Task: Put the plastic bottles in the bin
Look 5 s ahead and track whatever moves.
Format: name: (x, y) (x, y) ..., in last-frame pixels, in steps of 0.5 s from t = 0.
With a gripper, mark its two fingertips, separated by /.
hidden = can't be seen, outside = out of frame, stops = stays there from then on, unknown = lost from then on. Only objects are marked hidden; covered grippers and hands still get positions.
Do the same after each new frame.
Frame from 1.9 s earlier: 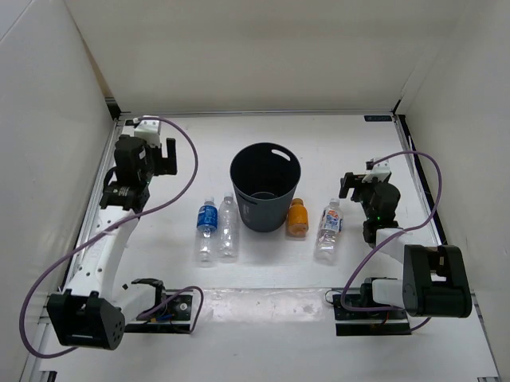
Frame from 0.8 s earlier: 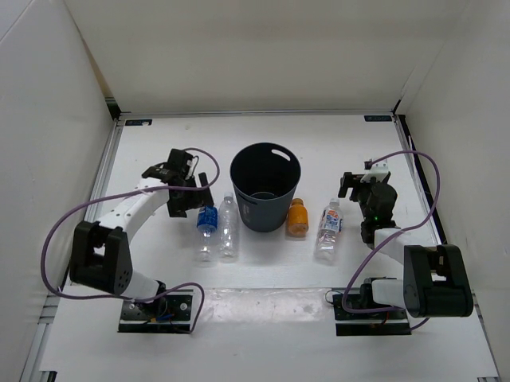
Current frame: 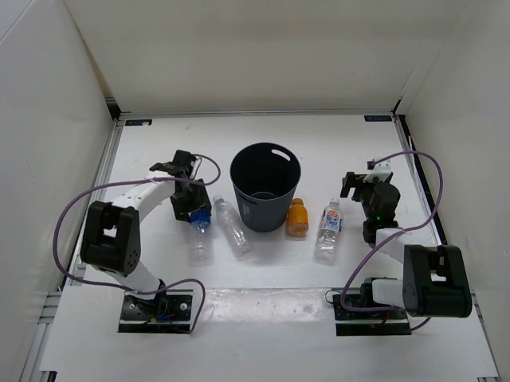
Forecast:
blue-label water bottle: (200, 228) (181, 118) (259, 129) (262, 168) (261, 192) (261, 195) stops
clear unlabeled bottle: (233, 227) (231, 229) (228, 231) (227, 232) (228, 231) (230, 229) (231, 229) (233, 228) (224, 226) (193, 165) (225, 117)
robot's left gripper: (191, 220)/(209, 213) (169, 111)/(190, 102) (253, 119)/(274, 120) (262, 131)/(290, 135) (206, 108)/(237, 104) (185, 194)/(202, 174) (208, 219)/(224, 199) (218, 223)/(234, 207) (213, 222)/(226, 211) (174, 156)/(189, 143) (202, 92)/(223, 87)

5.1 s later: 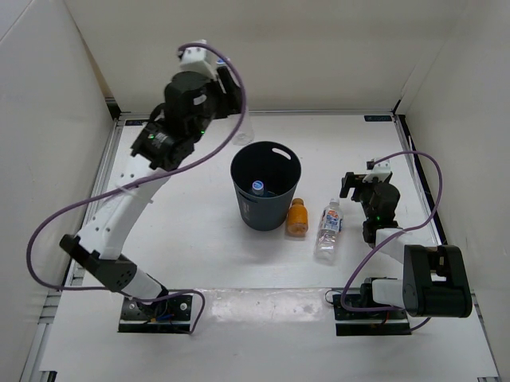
clear unlabeled bottle: (234, 106) (259, 123) (270, 169) (273, 196) stops
robot's left gripper: (220, 93)/(241, 90) (249, 111)/(270, 111) (248, 113)/(277, 115) (215, 112)/(247, 113) (186, 131)/(217, 127) (150, 180)/(177, 166) (140, 208)/(162, 189) (139, 214)/(162, 196) (140, 220)/(162, 201) (138, 228)/(159, 208) (133, 242)/(154, 220)
robot's right gripper: (344, 178)/(369, 178) (344, 178)/(369, 178) (344, 178)/(369, 178) (344, 178)/(369, 178) (344, 178)/(369, 178) (343, 178)/(368, 178) (338, 158)/(363, 150) (344, 181)/(366, 180) (330, 204)/(350, 198) (329, 214)/(349, 212) (325, 231)/(347, 230)

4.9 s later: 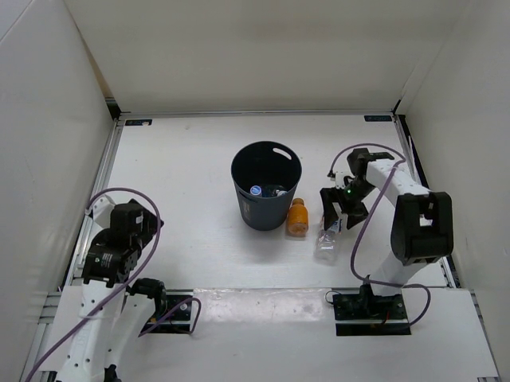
clear bottle with orange and blue label: (329, 231) (339, 232) (353, 190) (350, 128) (279, 152) (264, 156) (256, 173) (253, 177) stops
orange juice bottle: (298, 218) (298, 218) (298, 218) (298, 218) (298, 218) (299, 218) (304, 218) (307, 218) (309, 217) (312, 217) (317, 216)
robot's left gripper: (133, 241)/(154, 219) (132, 239)/(154, 218) (136, 232)/(157, 212) (144, 224)/(165, 204) (144, 223)/(165, 204) (144, 226)/(165, 207) (142, 229)/(163, 209) (144, 230)/(165, 211) (143, 235)/(164, 216) (138, 247)/(159, 226) (136, 249)/(157, 228)
robot's right gripper: (325, 229)/(346, 228) (326, 234)/(345, 234) (340, 202)/(357, 203) (324, 125)/(340, 120) (259, 169)/(267, 153) (256, 161)/(272, 139) (328, 100)/(358, 94) (317, 183)/(338, 185) (310, 204)/(330, 207) (304, 214)/(324, 216) (312, 223)/(326, 220)

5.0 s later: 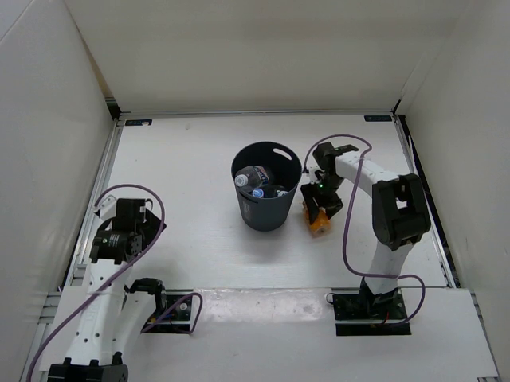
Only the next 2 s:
orange juice bottle: (316, 217) (337, 158) (296, 131) (274, 171) (277, 173)
robot's left gripper: (136, 249)/(157, 228) (141, 237)/(162, 216) (146, 223)/(166, 204) (146, 222)/(166, 202) (143, 228)/(162, 208)
robot's right gripper: (312, 223)/(326, 220) (329, 163)/(345, 165) (290, 143)/(305, 134) (282, 150)/(303, 134) (300, 149)/(325, 142)

